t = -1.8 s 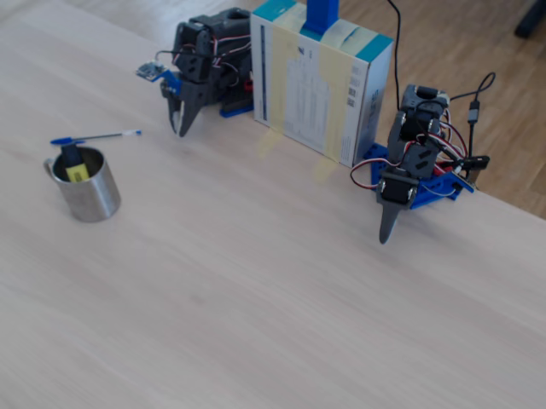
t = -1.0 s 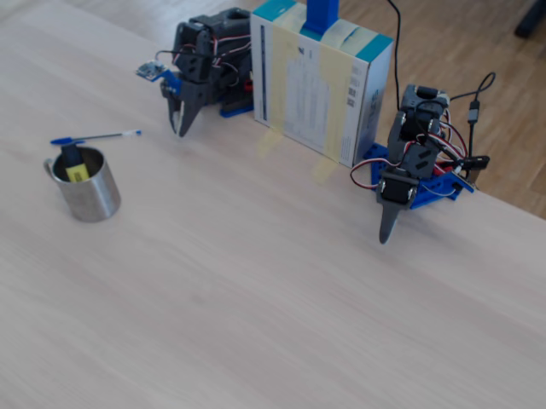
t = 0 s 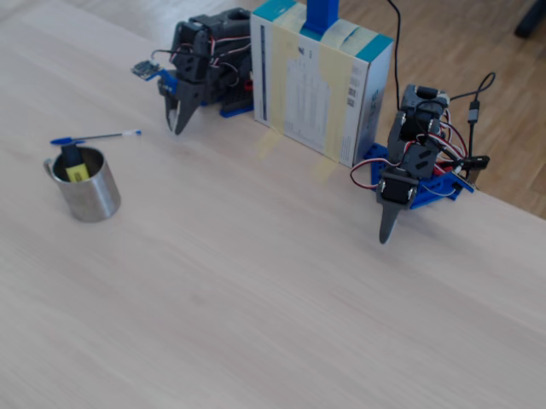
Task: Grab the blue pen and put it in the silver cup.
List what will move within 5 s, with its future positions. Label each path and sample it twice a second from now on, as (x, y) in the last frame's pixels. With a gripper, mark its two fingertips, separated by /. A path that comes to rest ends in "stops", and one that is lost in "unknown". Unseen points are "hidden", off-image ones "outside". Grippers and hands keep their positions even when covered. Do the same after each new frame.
gripper: (168, 139)/(168, 138) (164, 137)/(164, 137) (154, 136)/(154, 136) (156, 135)/(158, 131) (144, 133)/(148, 127) (130, 134)/(136, 128) (118, 134)/(127, 126) (97, 131)/(109, 124) (86, 130)/(100, 124) (85, 135)/(99, 128) (89, 138)/(103, 130)

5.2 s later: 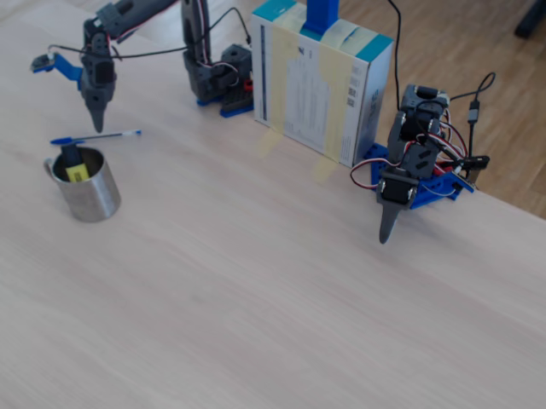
blue pen: (96, 137) (96, 137) (96, 137) (96, 137) (95, 140) (94, 144) (94, 144) (99, 140) (90, 134) (84, 128) (78, 123)
gripper: (90, 138)/(105, 130) (93, 145)/(108, 136) (101, 153)/(115, 143) (95, 155)/(109, 145) (93, 154)/(98, 151) (94, 154)/(95, 153) (94, 154)/(95, 153) (92, 148)/(93, 148) (86, 141)/(87, 141) (74, 139)/(76, 138) (68, 128)/(69, 128)

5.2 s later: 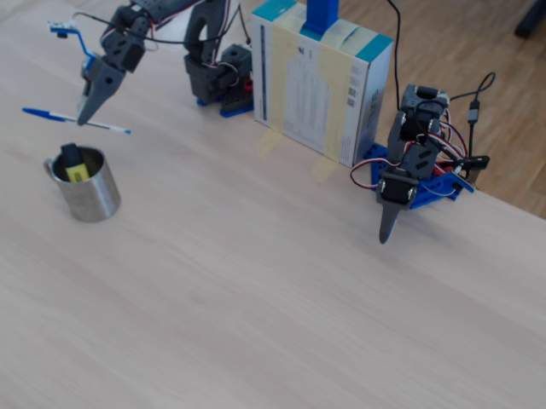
blue pen: (76, 121) (63, 108) (50, 91) (54, 87) (56, 83) (53, 104) (45, 115) (43, 129) (45, 135) stops
silver cup: (85, 184) (85, 184) (85, 184) (85, 184) (85, 184) (85, 184) (85, 184) (84, 182) (81, 176) (77, 169) (74, 163)
yellow highlighter with black cap: (78, 174) (78, 174) (78, 174) (78, 174) (78, 174) (78, 174) (77, 174) (76, 172) (73, 167) (69, 159) (66, 153)
gripper: (70, 126)/(71, 126) (56, 111)/(57, 111) (45, 95)/(45, 95) (48, 84)/(48, 85) (51, 80)/(51, 81) (52, 107)/(52, 108) (40, 118)/(39, 119) (39, 137)/(38, 137) (37, 137)/(37, 138) (42, 140)/(42, 140) (45, 142)/(45, 143)

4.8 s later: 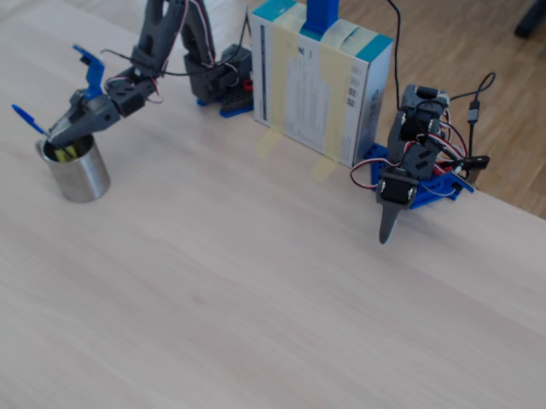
silver cup: (75, 165) (72, 159) (68, 153) stops
yellow highlighter with black cap: (67, 155) (64, 149) (60, 143) stops
gripper: (42, 140)/(42, 140) (48, 149)/(49, 151) (48, 148)/(48, 151) (47, 144)/(45, 147) (44, 127)/(40, 132) (54, 108)/(49, 113) (77, 96)/(72, 102) (103, 94)/(97, 101) (126, 110)/(123, 115) (149, 130)/(147, 129) (177, 144)/(176, 139)

